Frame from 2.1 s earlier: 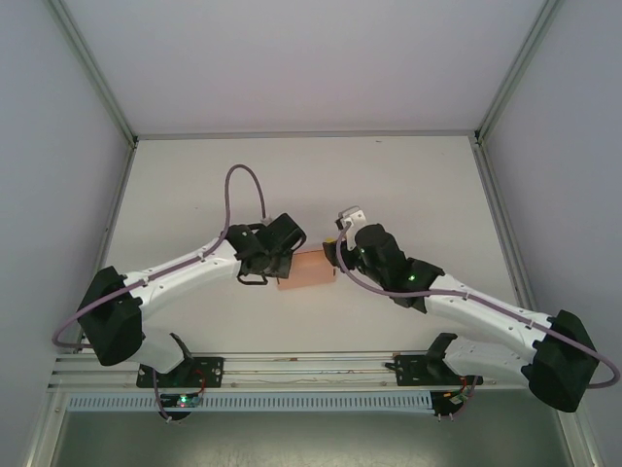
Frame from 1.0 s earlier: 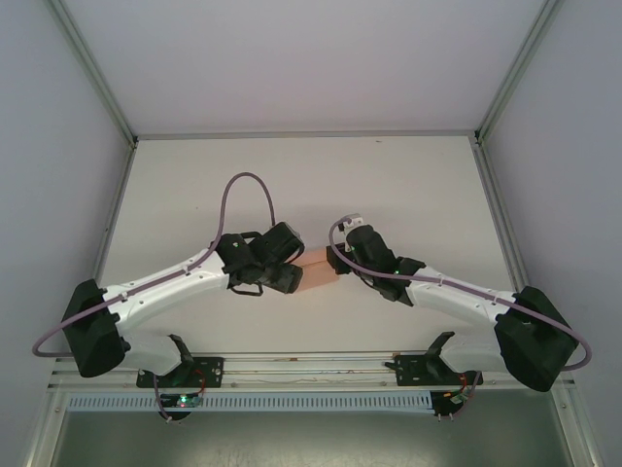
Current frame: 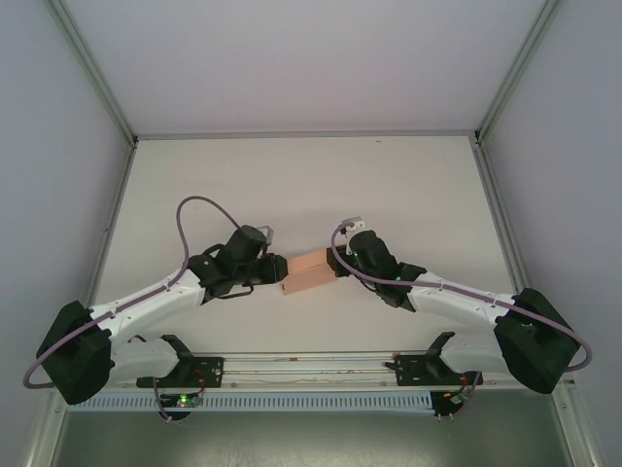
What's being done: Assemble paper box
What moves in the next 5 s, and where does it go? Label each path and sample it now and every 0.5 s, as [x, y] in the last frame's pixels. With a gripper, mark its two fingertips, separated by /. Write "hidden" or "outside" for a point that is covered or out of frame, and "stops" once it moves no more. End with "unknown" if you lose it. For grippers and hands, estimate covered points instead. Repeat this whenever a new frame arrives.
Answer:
robot's left gripper: [275, 265]/[283, 264] [273, 264]/[284, 262] [262, 264]/[284, 261] [259, 261]/[284, 258] [261, 266]/[277, 264] [277, 262]/[277, 261] [274, 259]/[279, 257] [267, 261]/[280, 257] [258, 264]/[281, 260] stops
robot's right gripper: [328, 249]/[334, 248] [329, 250]/[340, 248] [321, 242]/[336, 237] [323, 241]/[339, 235] [331, 252]/[341, 248] [332, 250]/[336, 249] [335, 246]/[336, 246] [334, 250]/[340, 249] [331, 249]/[343, 247] [323, 244]/[340, 236] [315, 268]/[317, 234]

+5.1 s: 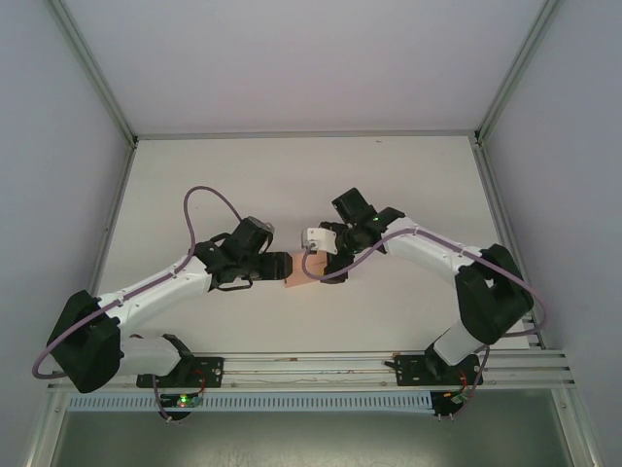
pink cardboard box: [312, 268] [318, 246] [328, 234] [332, 237] [332, 240] [332, 243] [332, 244] [332, 243] [331, 241] [328, 237] [326, 234]
robot's left gripper: [262, 264]/[285, 261] [253, 260]/[281, 257] [223, 247]/[259, 240] [221, 248]/[257, 241] [232, 248]/[267, 244] [293, 263]/[313, 266] [316, 259]/[332, 262] [317, 257]/[334, 258] [317, 257]/[337, 260] [312, 255]/[334, 261] [294, 246]/[326, 254]
robot's right gripper: [318, 273]/[317, 240] [314, 256]/[313, 241] [332, 234]/[336, 221] [328, 259]/[332, 235] [327, 273]/[334, 239] [331, 195]/[352, 179] [322, 219]/[336, 212] [320, 223]/[327, 218] [319, 220]/[330, 213] [318, 211]/[333, 202] [328, 183]/[353, 171]

